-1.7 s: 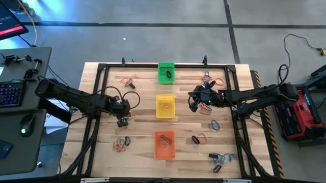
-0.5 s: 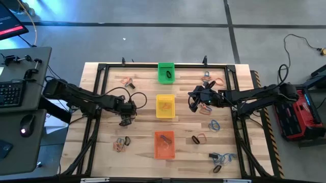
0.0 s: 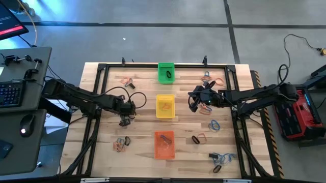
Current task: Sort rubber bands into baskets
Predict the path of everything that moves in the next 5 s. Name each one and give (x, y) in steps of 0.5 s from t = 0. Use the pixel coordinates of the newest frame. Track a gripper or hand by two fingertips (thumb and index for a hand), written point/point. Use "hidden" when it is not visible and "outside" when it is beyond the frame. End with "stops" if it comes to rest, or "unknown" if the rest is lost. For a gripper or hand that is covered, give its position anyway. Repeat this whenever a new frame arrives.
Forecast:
robot's left gripper: (128, 112)/(128, 112) (132, 112)/(132, 112) (148, 112)/(148, 112) (164, 128)/(164, 128) (166, 141)/(166, 141) (167, 140)/(167, 140) (166, 134)/(164, 136) (157, 130)/(157, 130) (134, 129)/(134, 129) (125, 126)/(125, 128) (122, 120)/(122, 125)

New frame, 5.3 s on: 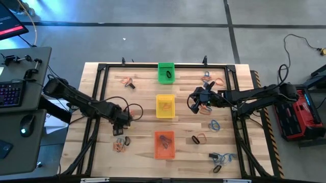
robot's left gripper: (119, 121)/(120, 126) (121, 124)/(121, 126) (125, 126)/(125, 131) (128, 135)/(126, 140) (128, 136)/(125, 140) (129, 139)/(129, 139) (137, 128)/(137, 128) (152, 90)/(152, 90) (164, 73)/(164, 73) (162, 74)/(162, 74) (163, 76)/(163, 78)

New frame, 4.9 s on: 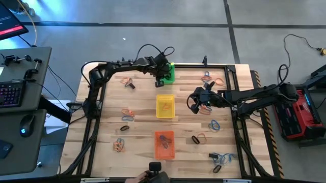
human hand: (145, 178)/(146, 173) (145, 180)/(146, 174) (149, 182)/(152, 178) outside outside outside outside outside outside outside outside
robot's left gripper: (163, 76)/(163, 77) (163, 75)/(163, 78) (169, 76)/(169, 76) (167, 75)/(167, 75) (158, 82)/(158, 82) (152, 93)/(152, 93) (152, 98)/(152, 98) stops
robot's right gripper: (190, 96)/(190, 96) (190, 96)/(190, 96) (190, 97)/(190, 97) (191, 95)/(191, 95) (199, 89)/(199, 89) (208, 85)/(209, 85) (215, 85)/(219, 84) (216, 83)/(218, 82) (215, 82)/(217, 82) (214, 83)/(216, 83) (215, 85)/(215, 85)

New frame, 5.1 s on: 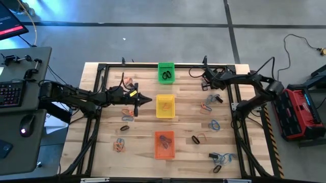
robot's right gripper: (214, 85)/(214, 85) (215, 86)/(217, 85) (215, 82)/(218, 82) (214, 83)/(218, 82) (214, 84)/(215, 84) (211, 88)/(211, 88) (214, 86)/(215, 86) (218, 86)/(221, 87) (217, 87)/(218, 87) (208, 87)/(209, 87) (196, 86)/(196, 86)

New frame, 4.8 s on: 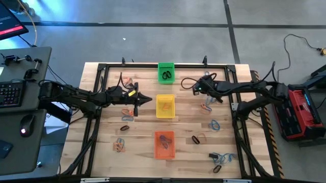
robot's right gripper: (202, 86)/(202, 86) (185, 92)/(185, 92) (171, 102)/(171, 102) (164, 107)/(164, 107) (163, 107)/(163, 107) (162, 111)/(163, 108) (190, 125)/(190, 124) (211, 128)/(212, 126) (211, 128)/(212, 124) (210, 125)/(210, 124) (194, 130)/(194, 130)

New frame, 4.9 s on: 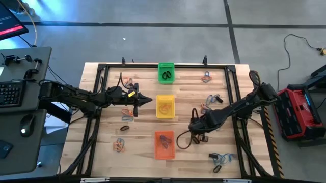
robot's right gripper: (200, 127)/(200, 127) (177, 139)/(177, 139) (168, 143)/(168, 143) (169, 141)/(169, 141) (168, 143)/(169, 142) (172, 149)/(172, 144) (192, 153)/(193, 148) (210, 157)/(212, 151) (213, 157)/(213, 151) (212, 158)/(212, 152) (211, 156)/(211, 155)

